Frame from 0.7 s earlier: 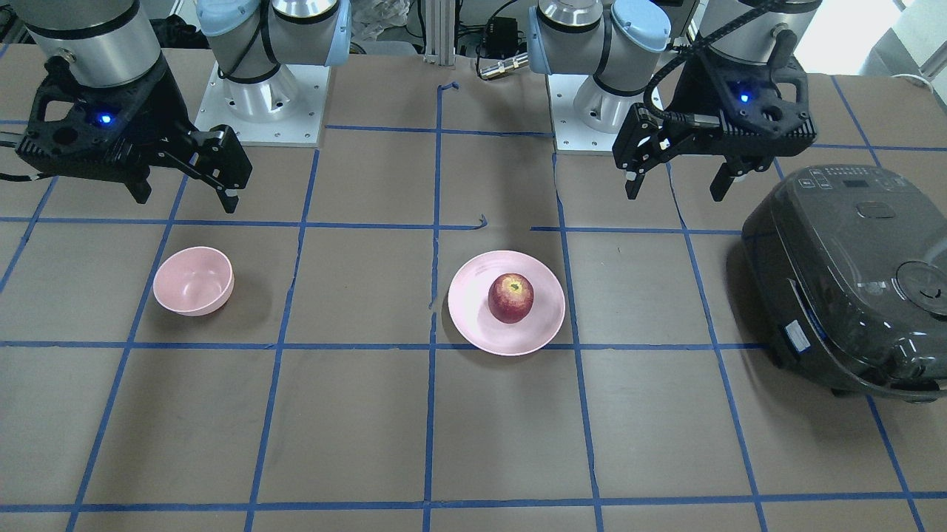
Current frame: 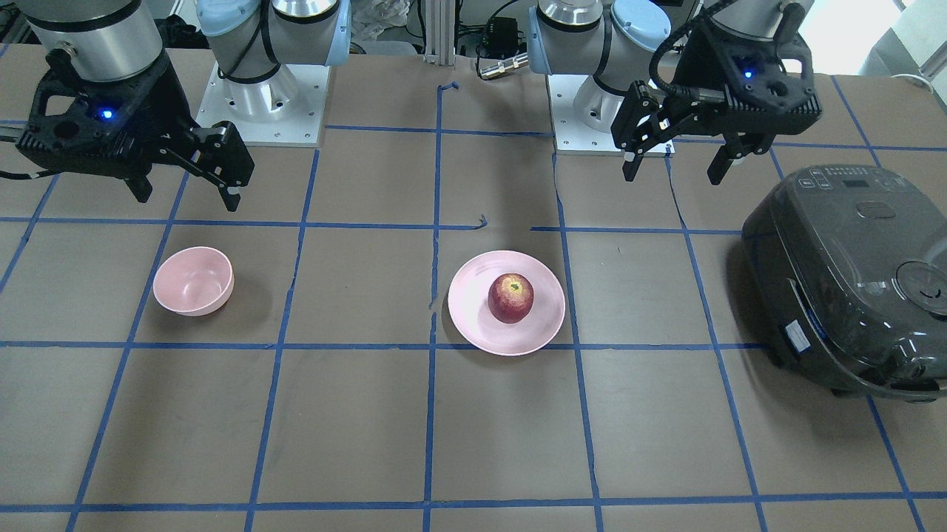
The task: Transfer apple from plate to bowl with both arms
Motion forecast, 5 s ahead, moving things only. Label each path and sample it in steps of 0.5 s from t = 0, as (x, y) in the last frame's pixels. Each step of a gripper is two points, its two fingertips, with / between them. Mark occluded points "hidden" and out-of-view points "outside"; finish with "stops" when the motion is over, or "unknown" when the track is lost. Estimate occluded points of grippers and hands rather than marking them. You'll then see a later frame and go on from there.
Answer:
small pink bowl: (194, 281) (194, 281) (194, 281) (194, 281) (194, 281) (194, 280) (197, 271) (195, 277) (275, 276) (329, 275) (340, 276)
robot's left gripper: (708, 182)/(633, 178) (708, 186)/(632, 183) (708, 184)/(632, 181) (706, 182)/(630, 178) (696, 179)/(622, 175) (684, 194)/(613, 191) (646, 230)/(579, 230) (603, 256)/(540, 259) (566, 280)/(510, 285) (552, 287)/(499, 292) (540, 303)/(488, 306)
robot's right gripper: (225, 194)/(141, 184) (227, 196)/(144, 186) (229, 195)/(146, 186) (233, 208)/(155, 198) (235, 243)/(171, 239) (248, 272)/(194, 270) (232, 275)/(220, 275) (226, 279)/(224, 279) (311, 282)/(308, 282) (371, 279)/(367, 279) (371, 288)/(335, 286)

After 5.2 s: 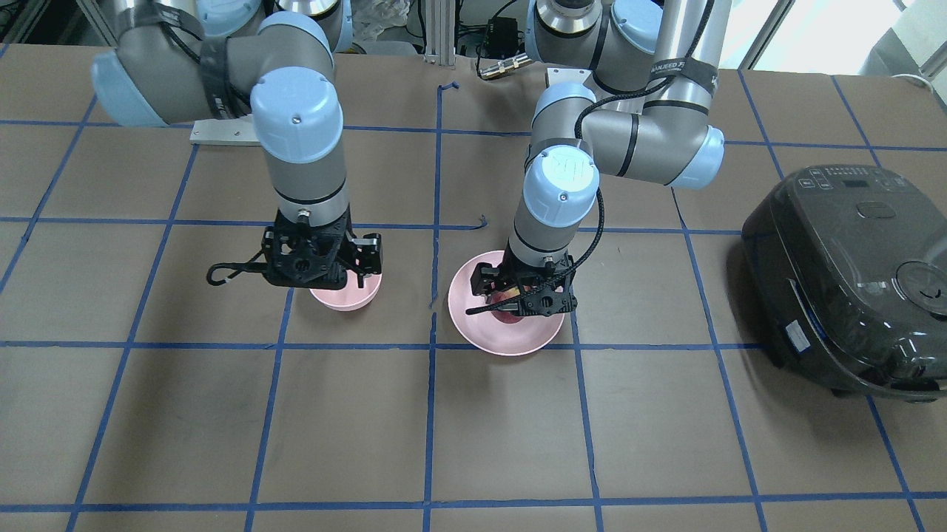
red apple: (511, 297) (509, 298) (508, 299) (476, 292) (417, 277) (373, 270) (358, 277) (350, 282) stops
robot's left gripper: (538, 306)/(486, 310) (531, 319)/(481, 327) (521, 324)/(486, 331) (502, 320)/(465, 329) (430, 295)/(392, 306) (382, 281)/(344, 292) (365, 284)/(328, 297) (365, 287)/(328, 300) (378, 279)/(326, 296) (455, 290)/(401, 301) (616, 301)/(557, 304)
robot's right gripper: (346, 286)/(290, 281) (249, 243)/(170, 230) (238, 170)/(154, 158) (241, 165)/(158, 154) (240, 167)/(154, 161) (238, 175)/(156, 162) (238, 177)/(157, 163) (239, 177)/(158, 164) (240, 179)/(159, 166) (242, 179)/(161, 166) (248, 183)/(168, 170)

